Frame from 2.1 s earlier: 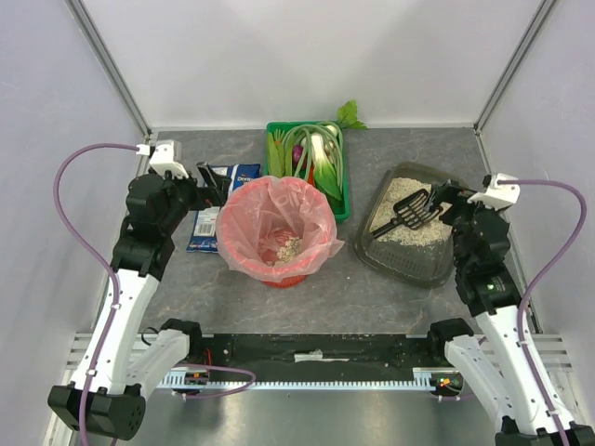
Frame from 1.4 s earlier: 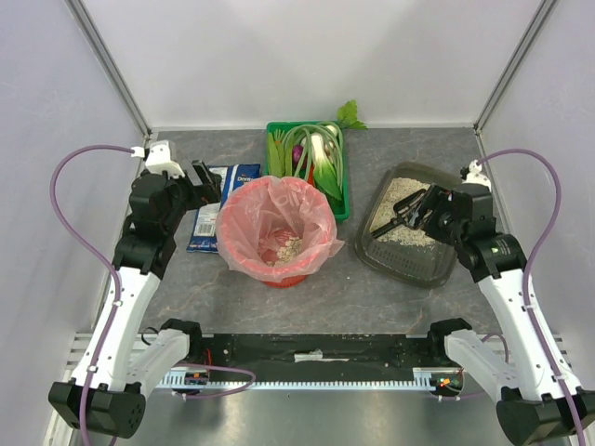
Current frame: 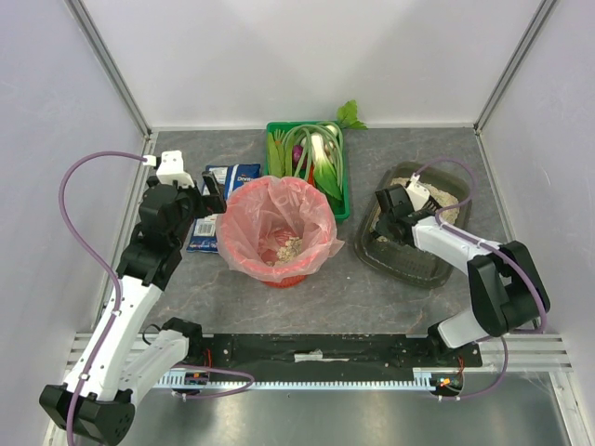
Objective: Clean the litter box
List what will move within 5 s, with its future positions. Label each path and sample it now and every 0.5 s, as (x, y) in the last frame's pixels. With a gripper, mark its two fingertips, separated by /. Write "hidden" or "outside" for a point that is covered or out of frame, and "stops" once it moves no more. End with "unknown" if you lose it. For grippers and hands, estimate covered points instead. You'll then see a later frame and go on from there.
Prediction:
black slotted litter scoop: (409, 213) (409, 213) (409, 213) (410, 210) (411, 210) (410, 211) (408, 213) (410, 211) (404, 204) (394, 200) (386, 203)
robot's left gripper: (188, 188)/(221, 185) (189, 188)/(222, 186) (188, 188)/(222, 186) (187, 188)/(220, 185) (190, 188)/(223, 185) (201, 187)/(233, 187) (240, 160)/(268, 168) (323, 156)/(346, 167) (357, 181)/(379, 186) (372, 181)/(389, 184) (376, 186)/(379, 186)
robot's right gripper: (380, 226)/(392, 233) (381, 226)/(392, 233) (383, 227)/(391, 232) (394, 222)/(400, 225) (401, 229)/(407, 232) (403, 237)/(409, 239) (403, 240)/(410, 242) (407, 240)/(414, 242) (403, 234)/(410, 234) (395, 238)/(401, 237) (392, 239)/(397, 238)

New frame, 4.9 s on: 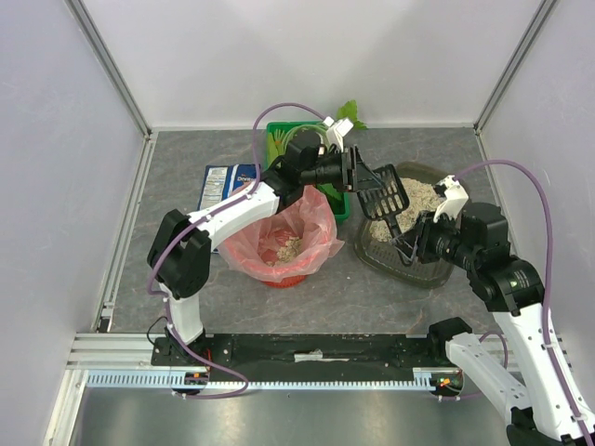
black slotted litter scoop: (387, 203) (384, 205) (379, 196) (376, 189) stops
robot's left gripper: (375, 185)/(384, 185) (376, 186)/(377, 186) (368, 182)/(369, 181) (361, 179)/(361, 178) (358, 179)/(359, 178) (358, 181)/(359, 180) stops
robot's right gripper: (392, 240)/(398, 239) (389, 239)/(404, 236) (399, 218)/(419, 211) (399, 206)/(413, 200) (396, 208)/(406, 203) (391, 211)/(399, 207) (386, 210)/(397, 204) stops

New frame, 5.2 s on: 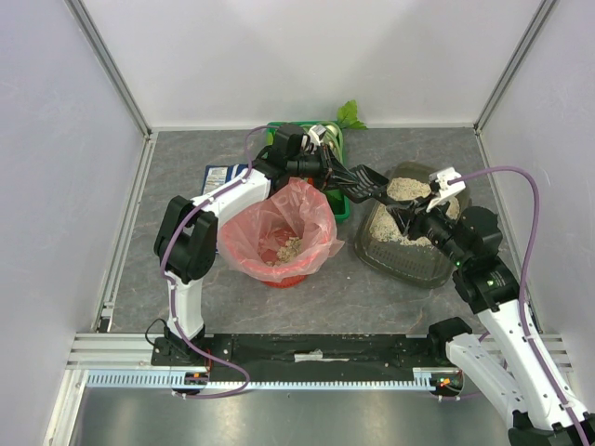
black slotted litter scoop: (373, 190) (381, 190) (397, 189) (410, 190) (419, 195) (422, 211) (422, 222) (420, 236) (417, 235) (416, 230) (416, 224)
robot's left gripper: (357, 184)/(358, 183) (353, 187)/(364, 176) (352, 167)/(369, 162) (290, 151)/(315, 159) (222, 188)/(251, 190) (215, 188)/(245, 190) (212, 188)/(242, 190) (211, 189)/(242, 192) stops
robot's right gripper: (388, 205)/(395, 202) (398, 204)/(405, 202) (413, 207)/(421, 206) (424, 199)/(432, 199) (429, 197)/(438, 197) (423, 212)/(431, 212) (422, 223)/(431, 223) (420, 237)/(428, 238) (415, 246)/(423, 248) (414, 251)/(422, 252) (412, 243)/(419, 244)

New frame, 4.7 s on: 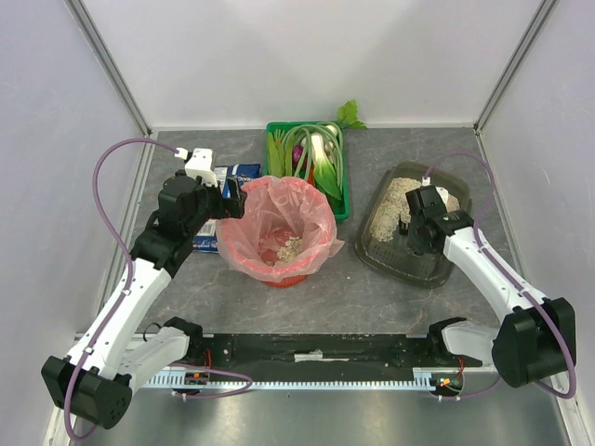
black slotted litter scoop: (416, 228) (416, 221) (414, 217) (417, 210) (419, 207) (421, 208) (422, 210) (421, 213) (420, 215) (415, 217) (422, 217)
beige litter clumps: (411, 216) (411, 209) (410, 204) (414, 196) (418, 192) (420, 194) (420, 197) (419, 201) (417, 204) (411, 206) (419, 207)
robot's left gripper: (213, 189)/(244, 193) (215, 190)/(246, 194) (217, 191)/(247, 195) (218, 191)/(248, 196) (221, 193)/(251, 198) stops
robot's right gripper: (414, 247)/(421, 248) (412, 239)/(419, 240) (412, 237)/(419, 238) (413, 235)/(420, 235) (418, 229)/(425, 230) (416, 234)/(423, 235) (416, 234)/(423, 235) stops

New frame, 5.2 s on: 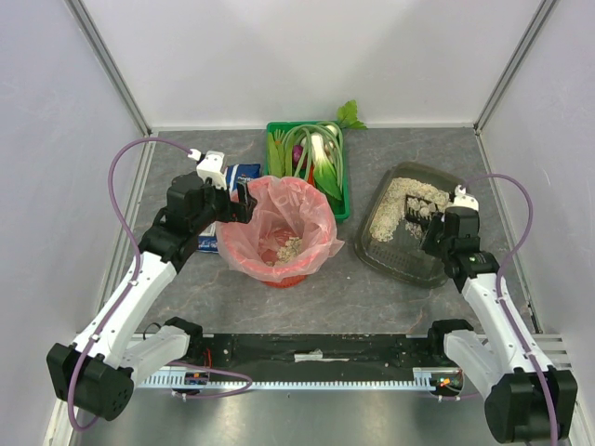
black slotted litter scoop: (424, 216) (419, 214) (427, 207) (429, 210) (432, 204) (435, 199) (433, 196) (421, 197) (421, 198) (424, 201) (419, 207)
red bin with pink liner: (278, 231) (278, 231) (278, 231) (278, 231) (278, 231) (278, 231) (278, 231) (278, 231) (278, 231) (286, 230) (301, 234)
beige litter clumps: (422, 207) (416, 204) (425, 197) (428, 201) (430, 192) (433, 186) (431, 183) (417, 185) (418, 186) (422, 190) (416, 198)
robot's left gripper: (226, 195)/(255, 200) (225, 194)/(254, 199) (224, 193)/(253, 199) (223, 192)/(252, 198) (223, 193)/(253, 198) (223, 193)/(252, 198) (221, 191)/(251, 197) (211, 192)/(242, 194) (208, 210)/(235, 209) (240, 218)/(250, 218) (263, 217)/(271, 218)
robot's right gripper: (421, 237)/(428, 239) (418, 235)/(424, 237) (426, 231)/(432, 233) (429, 233)/(435, 235) (432, 229)/(439, 231) (439, 227)/(446, 228) (432, 226)/(440, 227) (430, 227)/(438, 228) (419, 221)/(426, 221) (430, 225)/(437, 226) (421, 236)/(428, 237)

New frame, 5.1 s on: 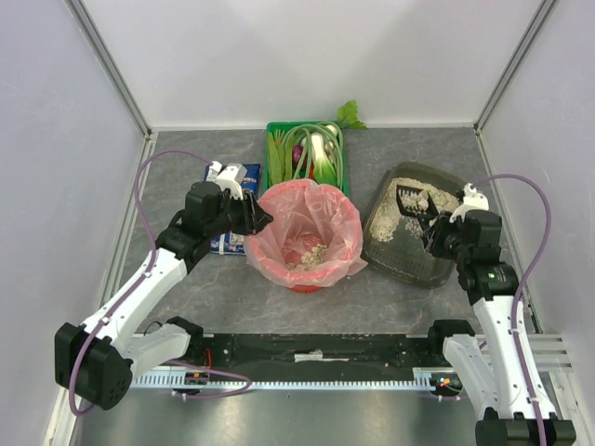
black slotted litter scoop: (417, 208) (434, 202) (429, 184) (397, 174) (375, 178) (345, 206) (330, 226) (324, 229) (326, 216) (330, 216) (338, 213)
beige litter clumps: (415, 200) (433, 191) (424, 169) (387, 159) (361, 165) (333, 196) (320, 220) (315, 226) (317, 210) (316, 217) hidden
robot's left gripper: (263, 216)/(272, 218) (250, 210)/(274, 215) (260, 213)/(266, 215) (272, 211)/(274, 211) (275, 206)/(278, 207) (269, 205)/(271, 205) stops
robot's right gripper: (422, 234)/(428, 236) (436, 233)/(443, 235) (435, 212)/(442, 212) (416, 205)/(423, 202) (399, 204)/(405, 200) (377, 225)/(382, 219) (361, 237)/(366, 231) (346, 239)/(350, 232) (343, 234)/(347, 226) (353, 240)/(354, 232) (360, 237)/(361, 230)

